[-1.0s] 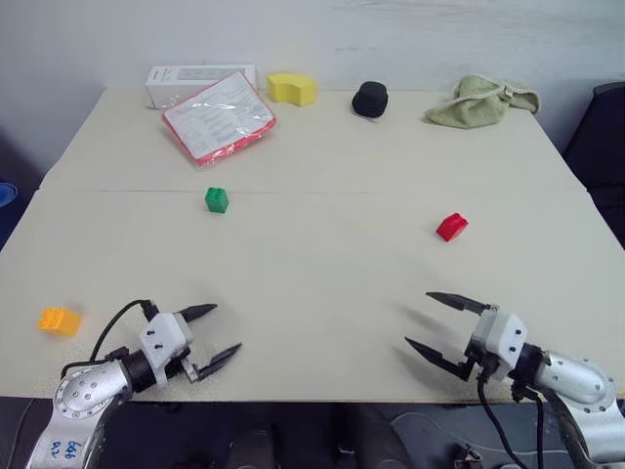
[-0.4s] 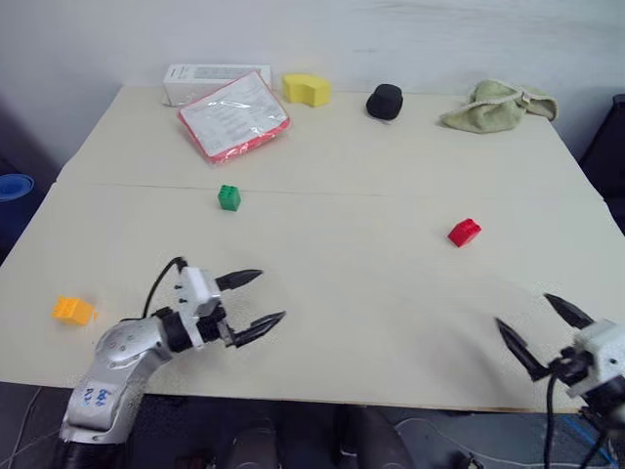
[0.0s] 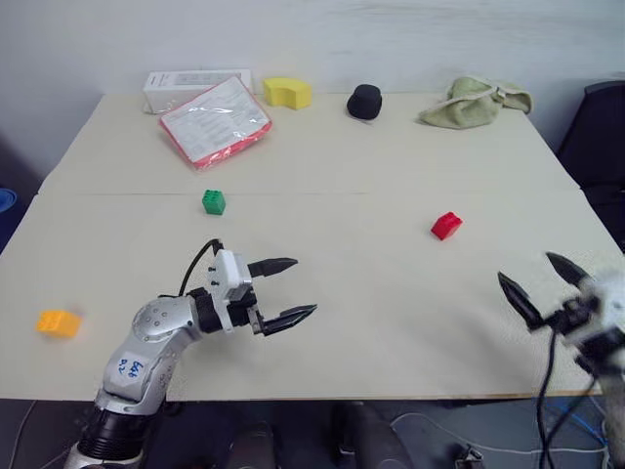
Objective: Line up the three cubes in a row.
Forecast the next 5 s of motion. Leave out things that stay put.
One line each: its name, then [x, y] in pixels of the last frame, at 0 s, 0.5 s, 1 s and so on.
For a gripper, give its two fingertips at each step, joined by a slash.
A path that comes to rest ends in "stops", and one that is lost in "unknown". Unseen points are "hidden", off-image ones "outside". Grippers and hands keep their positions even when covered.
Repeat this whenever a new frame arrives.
red toy brick: [446, 226] [456, 226] [433, 230] [400, 266] [384, 294] [379, 306] [383, 307] stops
green toy brick: [214, 202] [219, 198] [215, 200] [216, 200] [217, 200] [219, 200] [223, 198] [224, 197] [238, 193] [261, 186] [294, 259]
orange toy brick: [58, 323] [61, 320] [59, 321] [60, 321] [60, 321] [62, 318] [66, 314] stops
left gripper: [298, 261]/[317, 305] [283, 268]/[306, 307] [284, 267]/[307, 308] [251, 273]/[278, 309] [211, 281]/[243, 310] [124, 308]/[170, 315] [165, 219]/[209, 224] [202, 190]/[243, 191] [226, 184]/[257, 186] [258, 171]/[272, 174] [304, 248]/[307, 262]
right gripper: [546, 252]/[498, 272] [470, 215]/[439, 231] [438, 222]/[425, 236] [417, 243]/[408, 272] [416, 255]/[409, 294] [437, 250]/[418, 289] [444, 219]/[414, 256] [448, 219]/[413, 253] [451, 220]/[415, 255] [453, 221]/[417, 256] [443, 251]/[416, 293]

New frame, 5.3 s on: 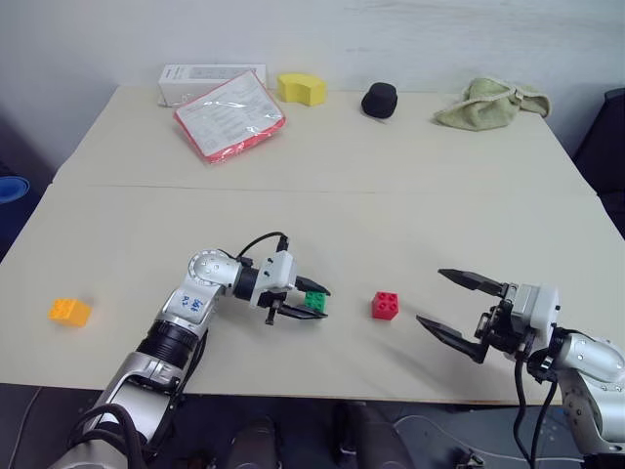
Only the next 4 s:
orange toy brick: [69, 312] [66, 314] [66, 314] [67, 314] [68, 315] [70, 317] [110, 310] [201, 297] [241, 295]
left gripper: [331, 294]/[328, 316] [298, 276]/[302, 312] [213, 278]/[237, 311] [72, 323]/[125, 323] [69, 316]/[113, 315] [66, 309]/[102, 308] [110, 300]/[136, 304] [216, 289]/[221, 305] [262, 288]/[259, 309]
right gripper: [437, 270]/[416, 316] [429, 266]/[408, 312] [408, 257]/[389, 308] [384, 248]/[368, 303] [383, 251]/[367, 305] [383, 254]/[366, 307] [393, 259]/[375, 311] [415, 269]/[393, 318] [429, 275]/[405, 321]

